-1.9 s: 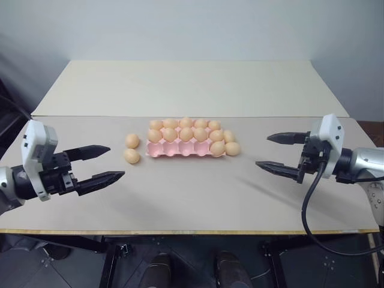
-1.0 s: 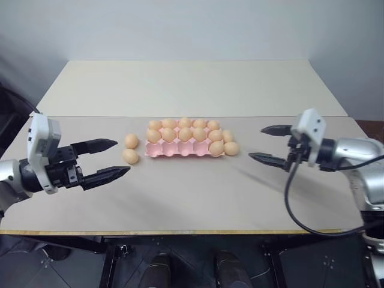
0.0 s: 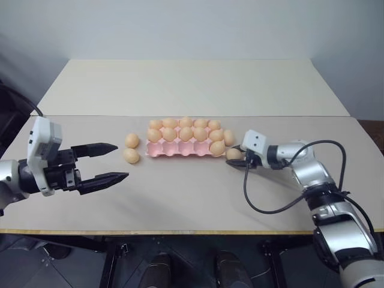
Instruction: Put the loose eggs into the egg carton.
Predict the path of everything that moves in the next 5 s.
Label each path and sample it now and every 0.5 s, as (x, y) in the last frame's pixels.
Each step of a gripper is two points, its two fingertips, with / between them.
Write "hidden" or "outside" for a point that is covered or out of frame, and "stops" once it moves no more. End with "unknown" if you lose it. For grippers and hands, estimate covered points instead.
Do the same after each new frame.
light brown egg: (234, 155) (224, 137) (201, 144) (200, 146) (200, 146) (197, 146) (196, 146) (195, 146) (194, 146) hidden hidden
light brown egg: (229, 137) hidden hidden (227, 136) (226, 136) (224, 136) (223, 135) (222, 134) (214, 133) (188, 135) (177, 142)
light brown egg: (131, 156) (127, 157) (126, 157) (130, 156) (129, 156) (127, 157) (125, 157) stops
light brown egg: (132, 141) (127, 142) (127, 142) (130, 141) (130, 141) (127, 141) (126, 142) stops
left gripper: (118, 148)/(129, 174) (120, 145)/(131, 172) (121, 146)/(132, 173) (109, 147)/(120, 171) (106, 147)/(117, 171) (111, 142)/(122, 167) (112, 141)/(123, 166) (112, 142)/(123, 167) (112, 142)/(123, 167) stops
right gripper: (230, 148)/(226, 161) (225, 127)/(216, 144) (201, 127)/(191, 148) (239, 130)/(226, 155) (267, 135)/(252, 159) (251, 126)/(237, 148) (238, 125)/(227, 143) (230, 127)/(220, 141) (218, 128)/(208, 140) (192, 128)/(182, 143) (184, 126)/(167, 149)

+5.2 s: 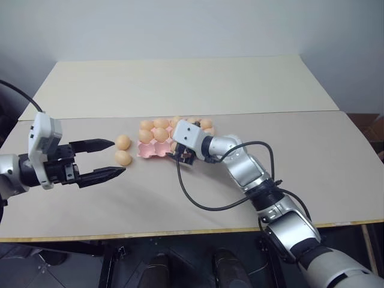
light brown egg: (123, 158) (126, 157) (126, 156) (130, 155) (126, 155) (124, 154) (131, 147) (149, 143) (166, 145) stops
left gripper: (115, 143)/(126, 169) (104, 146)/(116, 169) (87, 158)/(102, 176) (97, 153)/(118, 162) (116, 151)/(138, 155) (116, 154)/(136, 154) (124, 146)/(142, 150) (142, 138)/(159, 147) (149, 134)/(165, 147) (109, 132)/(128, 149) (88, 143)/(108, 159)
right gripper: (187, 124)/(166, 153) (216, 108)/(201, 134) (250, 145)/(237, 169) (250, 138)/(236, 162) (250, 134)/(234, 158) (250, 129)/(233, 154) (251, 128)/(234, 152) (254, 126)/(236, 150) (257, 124)/(237, 148) (256, 125)/(238, 148) (258, 125)/(241, 149)

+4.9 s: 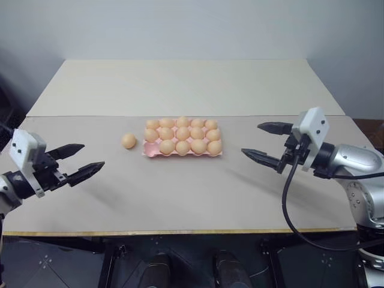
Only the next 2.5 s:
light brown egg: (128, 141) (128, 141) (128, 141) (127, 140) (137, 142) (147, 148)
left gripper: (85, 145)/(105, 163) (100, 135)/(122, 143) (119, 133)/(140, 137) (122, 137)/(138, 138) (134, 138)/(152, 143) (136, 126)/(155, 138)
right gripper: (257, 126)/(241, 149) (259, 121)/(242, 145) (257, 119)/(241, 144) (258, 116)/(241, 141) (259, 119)/(241, 144) (260, 118)/(241, 143)

